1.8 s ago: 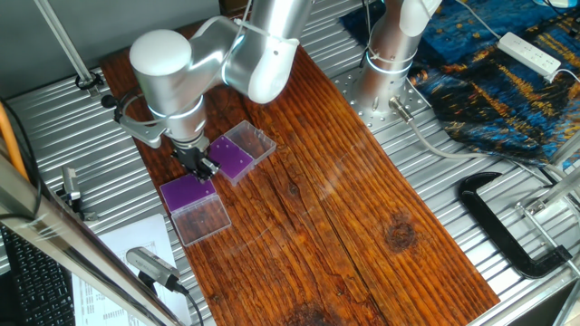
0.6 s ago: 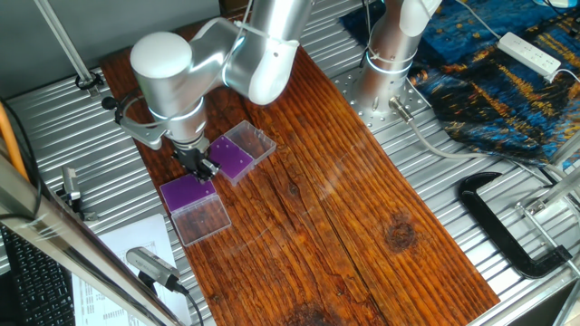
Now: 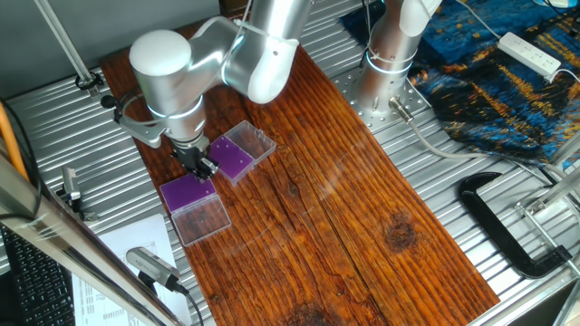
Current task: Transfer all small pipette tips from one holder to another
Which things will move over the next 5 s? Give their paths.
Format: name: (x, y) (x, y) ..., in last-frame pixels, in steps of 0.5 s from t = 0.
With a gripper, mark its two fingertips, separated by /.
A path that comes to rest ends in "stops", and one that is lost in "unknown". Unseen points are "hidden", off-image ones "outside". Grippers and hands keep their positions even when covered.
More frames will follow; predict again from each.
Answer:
gripper: (201, 179)/(200, 178) (200, 178)/(199, 177) (200, 177)/(199, 177) (200, 178)/(199, 177) (203, 181)/(201, 179) (213, 175)/(207, 171) (225, 166)/(219, 163) (236, 163)/(230, 159) (238, 161)/(233, 157) stops

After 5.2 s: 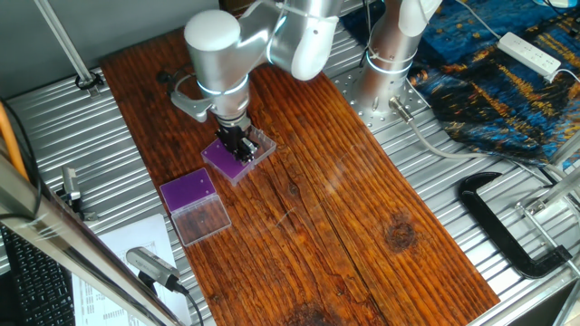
small clear pipette tip: (242, 162) (241, 160) (240, 159) (232, 158) (215, 162) (201, 171) (199, 169) (199, 169) (199, 170) (199, 172) (199, 175)
gripper: (243, 164)/(237, 160) (241, 162)/(240, 161) (238, 157)/(238, 156) (229, 154)/(229, 154) (206, 162)/(205, 161) (196, 169)/(196, 169) stops

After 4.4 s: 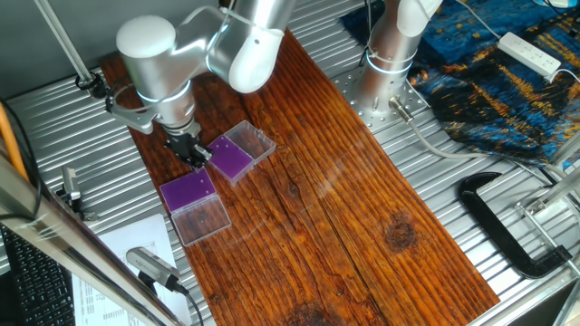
small clear pipette tip: (217, 148) (217, 148) (217, 148) (217, 148) (217, 148) (217, 148) (217, 148) (218, 147) (218, 147) (215, 142) (206, 149)
gripper: (195, 169)/(195, 169) (196, 170)/(195, 170) (199, 167)/(193, 164) (210, 153)/(204, 150) (213, 148)/(209, 146) (213, 146)/(213, 146) (218, 147)/(213, 144) (220, 148)/(214, 145) (216, 145)/(216, 145) (215, 142)/(214, 141) (206, 140)/(205, 140)

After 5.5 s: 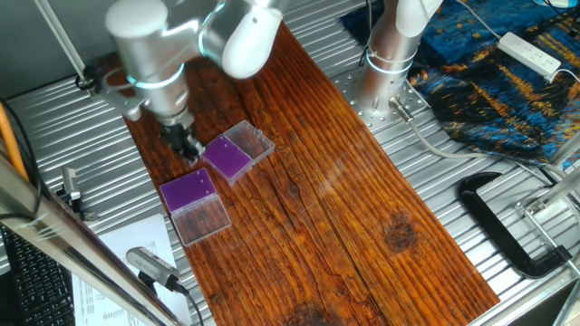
small clear pipette tip: (192, 164) (190, 175) (186, 181) (187, 184) (189, 186) stops
gripper: (192, 158)/(192, 158) (187, 174)/(186, 174) (183, 180)/(182, 179) (185, 183)/(184, 183) (188, 184)/(187, 183) (191, 183)/(191, 183) (192, 183)/(191, 183) (192, 184)/(190, 182) (191, 173)/(185, 169) (206, 155)/(201, 151) (210, 152)/(204, 149)

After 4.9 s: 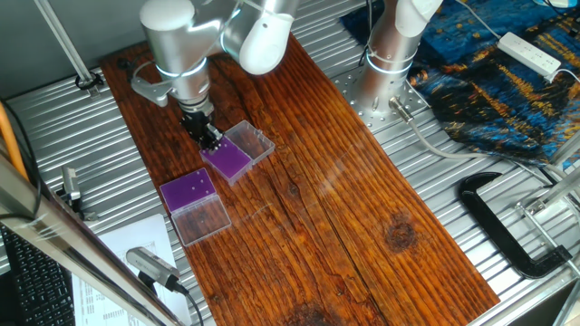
small clear pipette tip: (205, 153) (205, 153) (205, 153) (206, 152) (201, 149) (196, 146) (186, 157) (177, 175) (172, 190) (175, 194) (176, 198)
gripper: (210, 152)/(204, 149) (208, 153)/(202, 150) (207, 152)/(201, 149) (204, 151)/(203, 151) (202, 148)/(202, 148) (196, 142)/(196, 142) (187, 151)/(186, 151) (178, 175)/(178, 174) (170, 190)/(170, 190) (174, 193)/(173, 193) (176, 197)/(175, 197)

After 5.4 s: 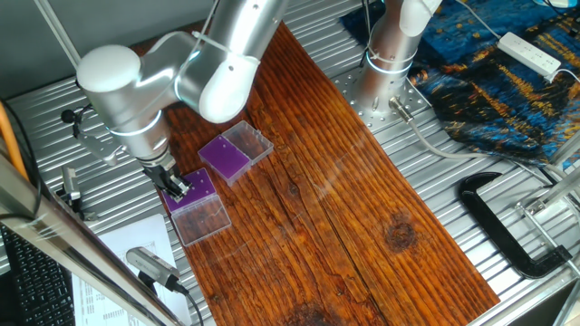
small clear pipette tip: (179, 199) (179, 199) (179, 199) (179, 199) (179, 199) (178, 199) (178, 200) (179, 201) (179, 202) (182, 199) (196, 181)
gripper: (177, 198)/(176, 197) (177, 198)/(176, 197) (178, 198)/(177, 198) (178, 199)/(177, 198) (178, 199)/(177, 198) (177, 199)/(177, 199) (177, 199)/(176, 198) (176, 200)/(176, 200) (177, 201)/(176, 200) (178, 199)/(172, 196) (190, 182)/(184, 178)

